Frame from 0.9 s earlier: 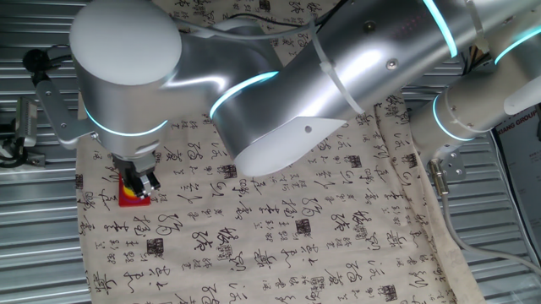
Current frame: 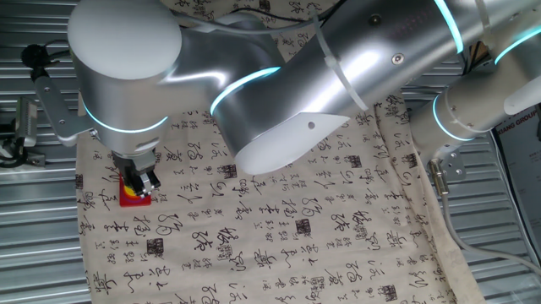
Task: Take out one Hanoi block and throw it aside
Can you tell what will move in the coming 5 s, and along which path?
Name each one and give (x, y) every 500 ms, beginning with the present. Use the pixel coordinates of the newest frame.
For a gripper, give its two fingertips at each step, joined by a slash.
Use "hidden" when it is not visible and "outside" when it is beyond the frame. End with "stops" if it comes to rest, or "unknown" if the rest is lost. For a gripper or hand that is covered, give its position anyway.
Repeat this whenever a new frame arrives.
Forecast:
green Hanoi disc: hidden hidden hidden (156, 173) (163, 173) (169, 172) (171, 171) (174, 170) (174, 170) (173, 170) (173, 174)
gripper: (136, 186)/(129, 173) (137, 186)/(130, 172) (142, 183)/(134, 169) (155, 179)/(148, 165) (166, 180)/(159, 166) (176, 177)/(169, 164) stops

